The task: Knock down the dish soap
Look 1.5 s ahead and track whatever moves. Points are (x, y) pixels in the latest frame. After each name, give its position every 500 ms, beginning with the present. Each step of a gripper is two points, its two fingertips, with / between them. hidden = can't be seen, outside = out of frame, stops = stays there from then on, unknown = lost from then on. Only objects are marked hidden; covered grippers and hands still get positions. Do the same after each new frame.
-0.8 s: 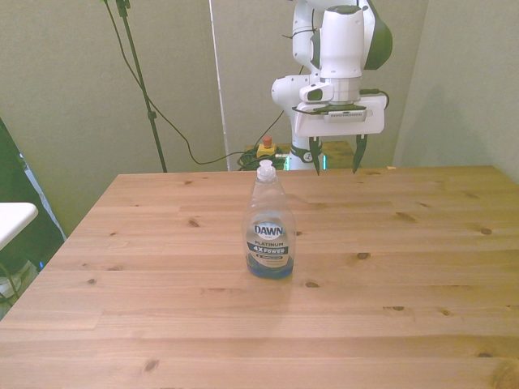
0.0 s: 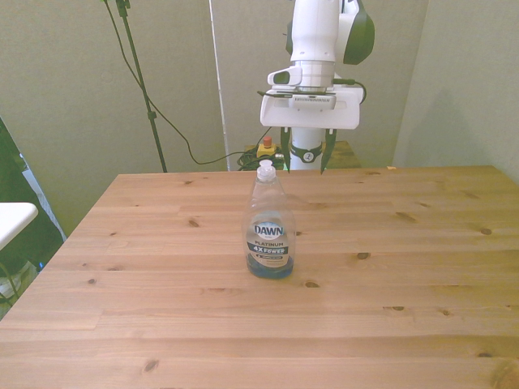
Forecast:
clear Dawn dish soap bottle: (269, 228) (269, 228) (269, 228) (264, 250)
robot gripper: (289, 173)/(321, 174) (274, 195)/(289, 198) (270, 210)/(275, 211) (254, 222)/(259, 223)

